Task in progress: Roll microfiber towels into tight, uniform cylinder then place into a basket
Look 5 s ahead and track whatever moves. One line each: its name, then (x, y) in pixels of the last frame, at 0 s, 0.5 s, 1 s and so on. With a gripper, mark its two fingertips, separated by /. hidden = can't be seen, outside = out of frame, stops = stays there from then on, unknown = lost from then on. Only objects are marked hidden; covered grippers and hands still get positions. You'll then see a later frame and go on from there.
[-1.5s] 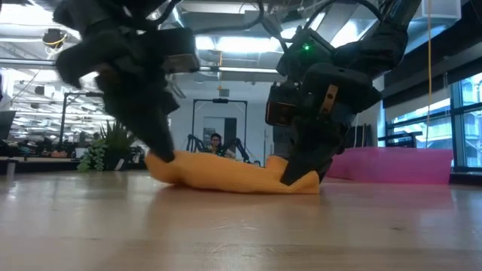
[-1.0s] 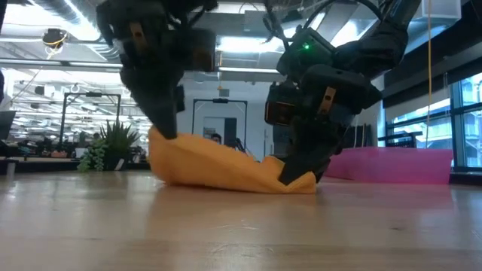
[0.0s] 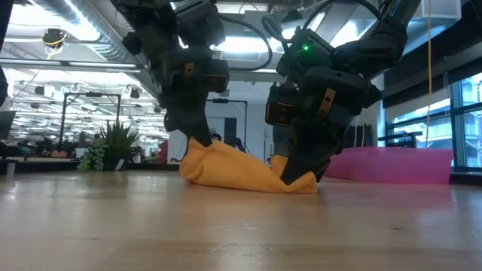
orange microfiber towel: (243, 171) (246, 174) (249, 178) (251, 177) (255, 172) (257, 165) (253, 167) (249, 173) (249, 174) (249, 174) (252, 176)
robot's left gripper: (206, 145)/(206, 145) (209, 170)/(209, 170) (207, 180)/(207, 180) (203, 183)/(203, 183) (202, 184)/(202, 184) (201, 184)/(201, 184) (201, 184)/(201, 184) (200, 185)/(200, 185) (201, 161)/(201, 161) (202, 174)/(202, 174) (197, 184)/(197, 184)
robot's right gripper: (288, 190)/(288, 191) (288, 191)/(288, 192) (291, 191)/(291, 192) (294, 171)/(294, 172) (295, 170)/(295, 171) (289, 138)/(289, 139) (285, 143)/(285, 143) (291, 174)/(291, 174) (292, 177)/(292, 177) (295, 177)/(295, 177) (299, 178)/(299, 178)

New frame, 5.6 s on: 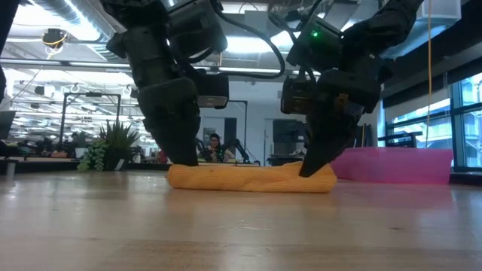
orange microfiber towel: (252, 178) (253, 175) (255, 172) (251, 174) (247, 176) (243, 178) (242, 177) (242, 177) (242, 177) (246, 175) (246, 174)
robot's left gripper: (184, 190)/(184, 190) (182, 191)/(182, 191) (182, 191)/(182, 191) (183, 191)/(183, 191) (183, 191)/(183, 191) (184, 191)/(184, 191) (187, 160)/(187, 160) (200, 144)/(196, 144) (190, 184)/(187, 186) (187, 189)/(184, 191) (187, 189)/(183, 192)
robot's right gripper: (307, 179)/(307, 180) (296, 170)/(295, 176) (291, 147)/(289, 151) (299, 126)/(291, 130) (277, 170)/(273, 167) (279, 188)/(275, 184) (278, 188)/(274, 185) (279, 189)/(276, 186) (280, 189)/(276, 186) (305, 163)/(297, 161) (298, 150)/(290, 146)

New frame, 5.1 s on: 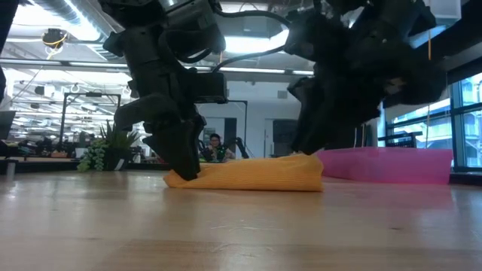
orange microfiber towel: (246, 174) (246, 175) (245, 175) (244, 177) (242, 176) (244, 173) (248, 169) (252, 165) (251, 164) (244, 168) (236, 172)
robot's right gripper: (305, 151)/(294, 148) (315, 175)/(294, 165) (306, 182)/(290, 169) (303, 198)/(292, 186) (289, 189)/(289, 188) (292, 190)/(292, 190) (281, 175)/(281, 175) (289, 150)/(288, 151) (281, 138)/(281, 139) (277, 157)/(277, 158) (264, 158)/(264, 159)

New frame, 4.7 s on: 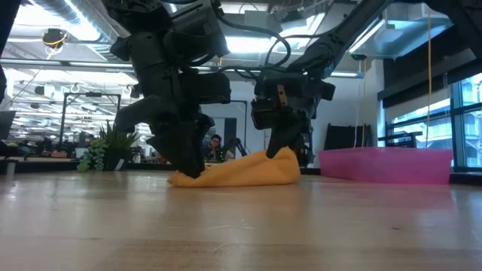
orange microfiber towel: (241, 170) (233, 173) (234, 171) (232, 169) (231, 168) (232, 167) (233, 165) (235, 166) (238, 170) (240, 170) (246, 166)
robot's left gripper: (189, 190)/(184, 192) (189, 190)/(184, 192) (187, 165)/(183, 166) (200, 138)/(196, 139) (207, 164)/(203, 168) (210, 161)/(207, 165) (205, 152)/(203, 155) (209, 148)/(208, 150) (207, 172)/(206, 175) (205, 180)/(204, 182) (204, 182)/(204, 182)
robot's right gripper: (271, 157)/(271, 158) (264, 166)/(265, 167) (264, 171)/(265, 172) (264, 172)/(265, 173) (264, 172)/(265, 173) (265, 172)/(265, 173) (266, 173)/(267, 174) (268, 174)/(268, 175) (268, 174)/(268, 175) (267, 172)/(268, 175) (274, 153)/(276, 158)

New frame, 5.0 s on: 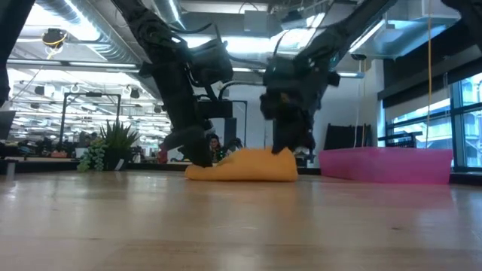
orange microfiber towel: (246, 166) (246, 165) (250, 165) (252, 165) (252, 165) (253, 165) stops
robot's left gripper: (204, 182)/(204, 182) (203, 183)/(203, 183) (206, 180)/(206, 180) (216, 176)/(216, 176) (217, 175)/(217, 175) (218, 175)/(218, 175) (218, 175)/(218, 175) (219, 174)/(219, 174) stops
robot's right gripper: (274, 153)/(276, 158) (289, 106)/(291, 110) (297, 82)/(297, 85) (294, 77)/(294, 80) (294, 77)/(294, 80) (293, 75)/(293, 79) (286, 85)/(285, 88) (279, 129)/(275, 126) (269, 156)/(265, 148) (263, 178)/(259, 170) (262, 182)/(258, 177)

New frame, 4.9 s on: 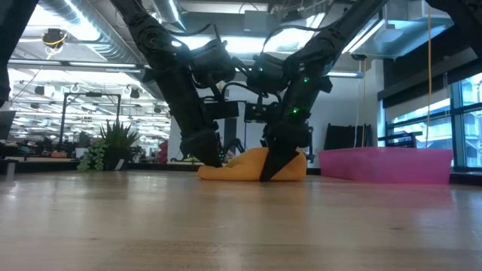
orange microfiber towel: (256, 166) (256, 166) (256, 166) (256, 166) (256, 166) (256, 166) (253, 165) (252, 164) (271, 125) (333, 114) (370, 127)
robot's left gripper: (221, 173)/(221, 173) (222, 172)/(222, 172) (222, 172)/(222, 172) (223, 172)/(223, 172) (223, 172)/(223, 172) (222, 171)/(222, 172) (219, 157)/(220, 159) (190, 112)/(190, 112) (164, 91)/(163, 90) (169, 85)/(168, 84) (182, 76)/(182, 75)
robot's right gripper: (262, 182)/(259, 177) (263, 183)/(261, 179) (262, 182)/(260, 179) (261, 181)/(259, 179) (260, 181)/(258, 179) (260, 181)/(258, 179) (262, 182)/(260, 180) (261, 181)/(261, 181) (271, 142)/(271, 142) (348, 109)/(349, 109) (371, 138)/(373, 137)

